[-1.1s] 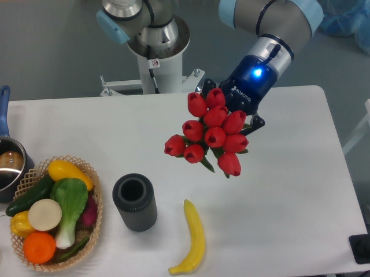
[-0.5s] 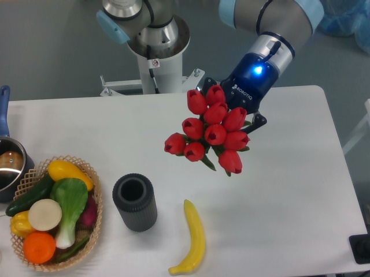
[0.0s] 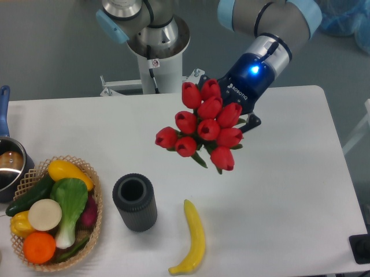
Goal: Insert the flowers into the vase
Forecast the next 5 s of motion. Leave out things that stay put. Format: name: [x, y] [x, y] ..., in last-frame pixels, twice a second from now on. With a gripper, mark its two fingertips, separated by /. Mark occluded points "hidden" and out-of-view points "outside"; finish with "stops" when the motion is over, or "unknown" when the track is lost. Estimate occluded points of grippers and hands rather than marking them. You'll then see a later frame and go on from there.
red tulip bouquet: [202, 127] [170, 128] [157, 119] [148, 119] [139, 123] [133, 133] [130, 141] [130, 149] [132, 158] [135, 165] [138, 170]
gripper: [206, 145]/[189, 131] [174, 157]/[159, 140] [160, 150]/[146, 132] [148, 146]/[136, 129] [143, 152]/[131, 134] [136, 161]/[125, 143] [133, 166]/[122, 148] [134, 171]/[123, 154] [134, 180]/[124, 163] [136, 184]/[126, 168] [139, 189]/[129, 173]

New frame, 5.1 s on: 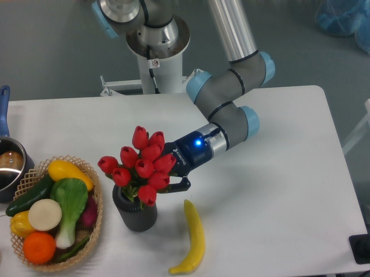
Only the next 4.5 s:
red tulip bouquet: [138, 171] [139, 174] [140, 174] [139, 175] [136, 179] [134, 179] [133, 180] [132, 184] [131, 188] [131, 188]
gripper: [141, 190]/[130, 174] [141, 193]/[131, 178] [142, 194]/[130, 176] [146, 197]/[129, 172] [146, 198]/[127, 168] [146, 197]/[126, 165] [148, 195]/[128, 164] [165, 184]/[142, 156] [199, 171]/[172, 148] [249, 158]/[215, 140]

